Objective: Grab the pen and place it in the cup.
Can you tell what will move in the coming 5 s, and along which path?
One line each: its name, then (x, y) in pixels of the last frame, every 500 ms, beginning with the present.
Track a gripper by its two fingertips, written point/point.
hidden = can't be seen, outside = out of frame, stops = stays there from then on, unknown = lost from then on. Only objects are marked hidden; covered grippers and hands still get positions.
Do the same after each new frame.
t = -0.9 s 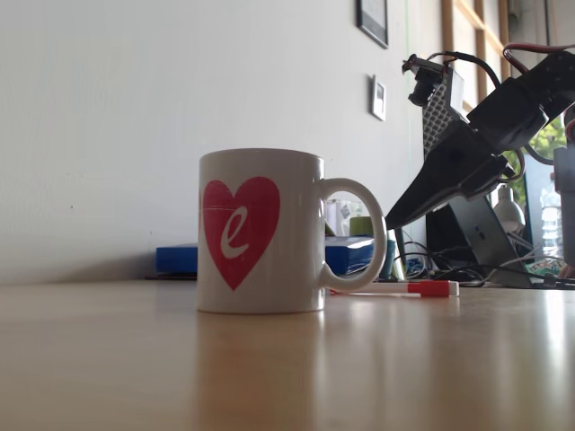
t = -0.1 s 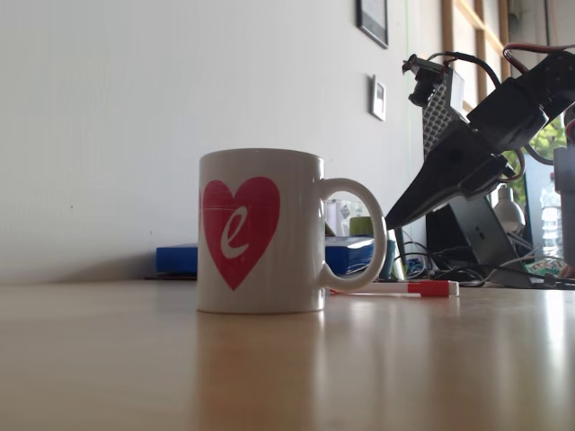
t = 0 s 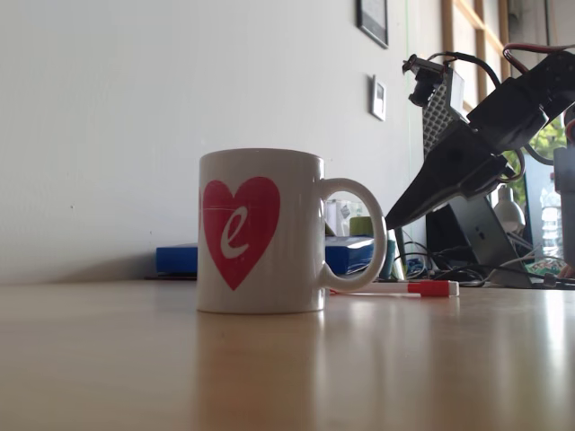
white pen with red cap: (394, 288) (394, 288) (394, 288) (394, 288) (394, 288) (394, 288) (394, 288) (394, 288) (394, 288) (393, 288) (389, 254)
gripper: (371, 212)/(371, 212) (372, 213)/(372, 213) (372, 213)/(372, 213) (378, 221)/(378, 221) (350, 228)/(357, 226) (352, 273)/(360, 266) (352, 280)/(359, 273) (349, 288)/(356, 281) (355, 306)/(361, 302) (360, 306)/(361, 305) (363, 298)/(364, 297)

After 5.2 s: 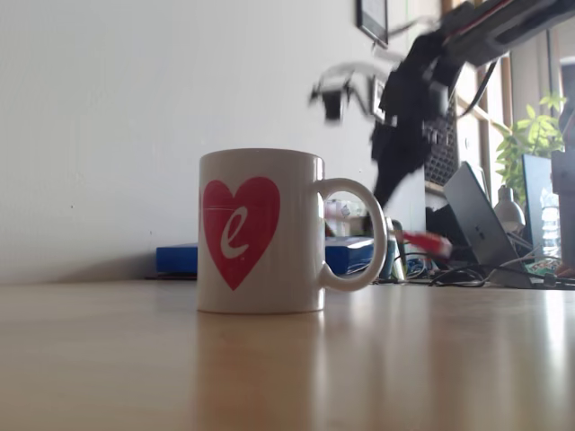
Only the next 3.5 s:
white pen with red cap: (386, 231) (351, 153) (316, 76) (295, 43) (283, 40) (280, 55) (274, 96) (269, 161)
gripper: (351, 242)/(353, 241) (291, 111)/(292, 110) (263, 29)/(266, 29) (266, 45)/(269, 47) (248, 11)/(251, 14) (242, 18)/(245, 20) (234, 79)/(237, 82) (234, 78)/(237, 82)

